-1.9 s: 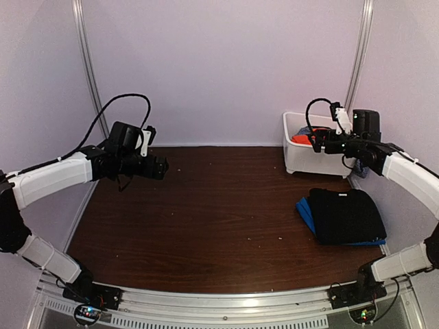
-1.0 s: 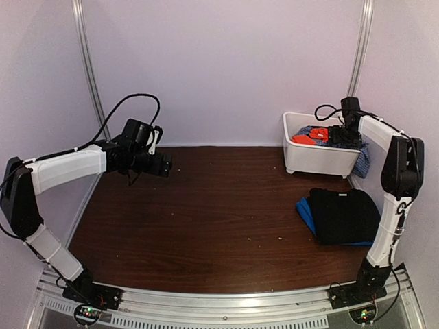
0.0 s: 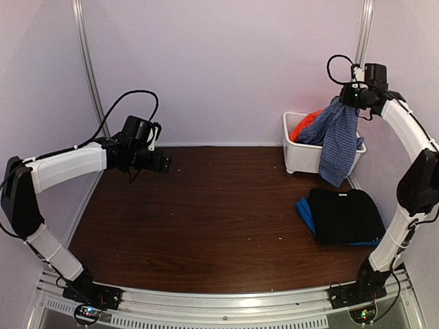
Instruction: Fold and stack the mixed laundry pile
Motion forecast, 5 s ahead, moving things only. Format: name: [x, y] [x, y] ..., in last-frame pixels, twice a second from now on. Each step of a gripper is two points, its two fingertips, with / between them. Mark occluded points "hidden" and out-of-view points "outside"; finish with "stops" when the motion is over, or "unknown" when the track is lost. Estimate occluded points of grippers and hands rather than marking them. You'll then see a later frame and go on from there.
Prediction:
blue checked shirt: [332, 138] [313, 114] [297, 106] [284, 121] [270, 137] [264, 146] [269, 141] [258, 147] [141, 126] [169, 184] [177, 204]
robot's left gripper: [146, 158]/[171, 162] [146, 154]/[170, 157] [142, 142]/[167, 141] [209, 152]/[226, 170] [225, 158]/[234, 181] [230, 169]/[236, 197] [246, 191]/[248, 225] [228, 171]/[228, 171] [96, 82]/[96, 82] [130, 198]/[130, 198] [151, 229]/[158, 231]
robot's right gripper: [340, 94]/[340, 94] [313, 27]/[313, 27] [261, 0]/[261, 0] outside outside outside outside [257, 2]/[257, 2] [206, 56]/[206, 56] [230, 137]/[230, 137] [261, 201]/[261, 201]

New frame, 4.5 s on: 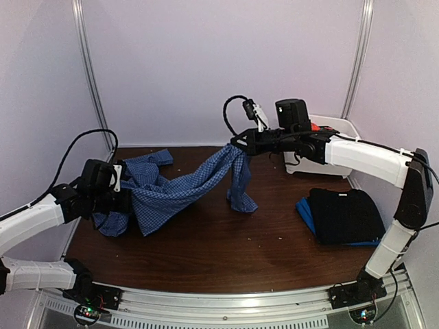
blue checked shirt: [171, 188] [178, 205] [184, 223] [185, 226] [185, 225] [186, 220] [188, 217] [191, 214] [192, 214] [195, 211] [199, 207]
robot's left gripper: [131, 198]/[131, 198] [152, 231]/[160, 233] [125, 211]/[147, 208] [149, 221]/[167, 218] [184, 196]/[184, 196] [204, 131]/[218, 129] [172, 221]/[194, 229] [166, 252]/[189, 264] [176, 248]/[183, 251] [190, 242]/[206, 260] [200, 268]/[204, 275]
robot's right gripper: [231, 142]/[231, 142] [262, 202]/[262, 202] [287, 217]/[287, 217] [290, 219]/[290, 219] [288, 221]/[288, 221] [279, 219]/[279, 219] [272, 199]/[272, 199] [267, 180]/[267, 180] [280, 170]/[280, 170] [285, 163]/[285, 163] [284, 157]/[284, 157]

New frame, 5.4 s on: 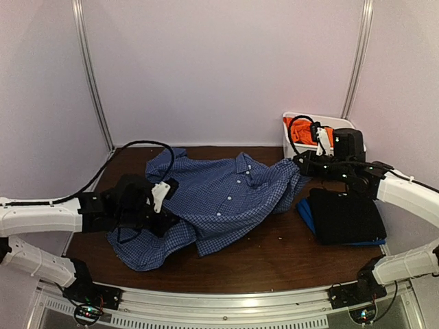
blue checked shirt: [202, 204] [195, 202] [195, 202] [194, 202] [190, 201] [189, 201] [192, 183] [193, 144] [235, 142] [241, 161] [199, 203]
robot's left gripper: [178, 219]/[178, 219] [152, 195]/[166, 198] [179, 229]/[193, 239] [182, 216]/[182, 216] [148, 198]/[148, 198] [144, 195]/[144, 195] [146, 180]/[146, 180] [124, 88]/[124, 88] [123, 62]/[123, 62] [125, 64]/[125, 64] [130, 144]/[130, 144]
robot's right gripper: [294, 159]/[294, 159] [265, 161]/[265, 161] [264, 162]/[265, 162] [265, 164]/[278, 165] [274, 204]/[293, 203] [273, 213]/[293, 211] [278, 185]/[278, 185] [308, 81]/[308, 81] [387, 10]/[387, 10] [376, 2]/[376, 2] [260, 99]/[260, 99]

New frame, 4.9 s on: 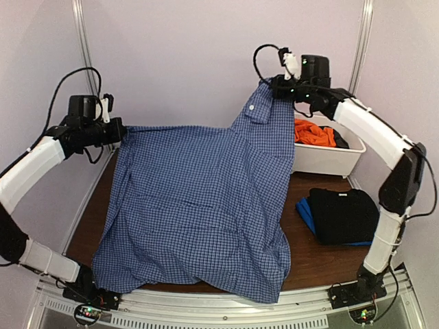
blue checked shirt: [200, 203] [196, 205] [192, 207] [188, 209] [188, 209] [188, 205] [189, 205] [190, 204] [192, 202] [194, 196] [195, 196]
robot's left gripper: [125, 130]/[125, 130] [129, 150]/[137, 146] [127, 152]/[140, 148] [138, 153]/[150, 151] [137, 161]/[147, 159] [136, 149]/[136, 149] [132, 149]/[135, 148] [133, 167]/[143, 166] [139, 211]/[148, 212] [127, 200]/[139, 199] [160, 201]/[174, 209]
robot's right gripper: [271, 82]/[271, 82] [240, 129]/[250, 127] [244, 135]/[263, 132] [246, 184]/[260, 181] [264, 196]/[277, 193] [267, 199]/[277, 196] [273, 195]/[284, 192] [269, 209]/[277, 206] [265, 202]/[271, 200] [268, 189]/[274, 187] [264, 179]/[276, 175]

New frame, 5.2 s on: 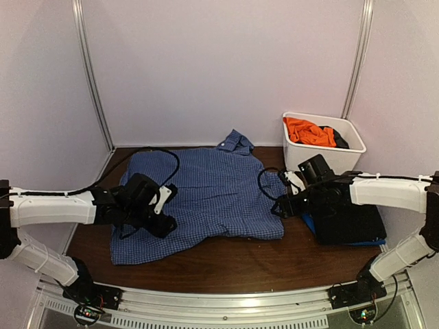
blue checked shirt: [195, 196] [195, 196] [194, 195] [194, 193] [199, 184] [201, 180] [200, 179] [199, 179] [199, 177] [200, 174] [201, 167]
robot's left gripper: [161, 217]/[175, 226] [136, 242]/[155, 244] [112, 257]/[133, 244] [116, 260]/[124, 255] [117, 205]/[117, 205] [124, 173]/[124, 173] [131, 177]/[131, 177] [132, 174]/[132, 174] [134, 178]/[134, 178] [135, 175]/[135, 175] [125, 144]/[125, 144]
robot's right gripper: [271, 211]/[284, 208] [277, 239]/[292, 235] [275, 233]/[278, 232] [278, 215]/[278, 215] [278, 171]/[278, 171] [261, 151]/[264, 150] [268, 180]/[279, 179] [261, 199]/[271, 198] [256, 199]/[263, 197] [259, 196]/[259, 196] [271, 131]/[271, 131]

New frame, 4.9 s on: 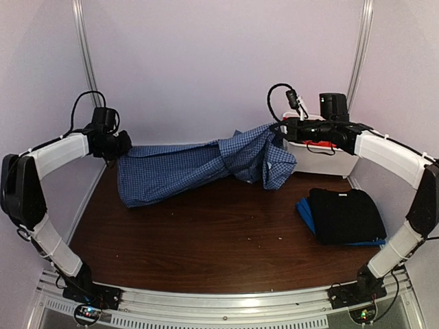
blue checked shirt: [200, 167] [205, 171] [209, 178] [209, 189] [206, 190] [205, 183] [207, 177] [211, 178] [217, 181] [213, 195] [208, 211]
robot's left gripper: [127, 149]/[127, 149] [123, 167]/[123, 167] [109, 157]/[109, 157] [112, 190]/[112, 190] [138, 207]/[138, 207] [145, 177]/[145, 177] [119, 179]/[119, 179] [115, 217]/[115, 217] [109, 170]/[109, 170] [101, 202]/[101, 202] [111, 236]/[111, 236]
robot's right gripper: [270, 129]/[270, 129] [274, 169]/[274, 169] [287, 164]/[287, 164] [286, 178]/[286, 178] [267, 194]/[267, 194] [262, 164]/[262, 164] [279, 172]/[279, 172] [288, 207]/[288, 207] [284, 144]/[284, 144] [294, 196]/[294, 196] [278, 232]/[278, 232]

